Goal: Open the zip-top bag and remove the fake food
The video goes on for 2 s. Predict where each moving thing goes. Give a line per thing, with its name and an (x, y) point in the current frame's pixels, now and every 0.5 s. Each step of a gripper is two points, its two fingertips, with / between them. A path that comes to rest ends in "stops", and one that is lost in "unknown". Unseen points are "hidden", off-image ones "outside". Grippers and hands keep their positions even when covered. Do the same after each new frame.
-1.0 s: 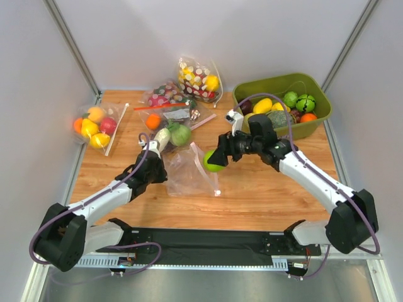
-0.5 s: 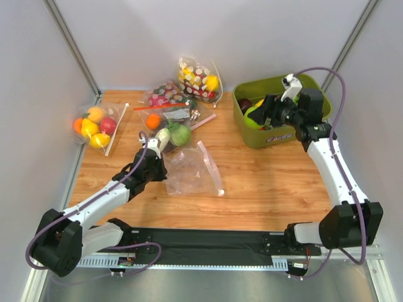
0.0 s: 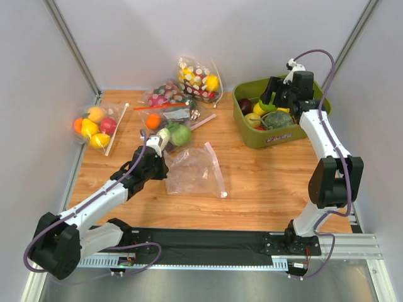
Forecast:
green apple: (268, 103) (256, 100) (262, 104) stops
robot's left gripper: (168, 169)/(168, 169) (160, 165)/(176, 167) (152, 148)/(172, 151) (142, 114)/(165, 119) (136, 115)/(159, 119)
robot's right gripper: (262, 97)/(279, 100) (263, 98)/(283, 101) (266, 110)/(288, 112) (264, 120)/(286, 121) (264, 120)/(286, 121)

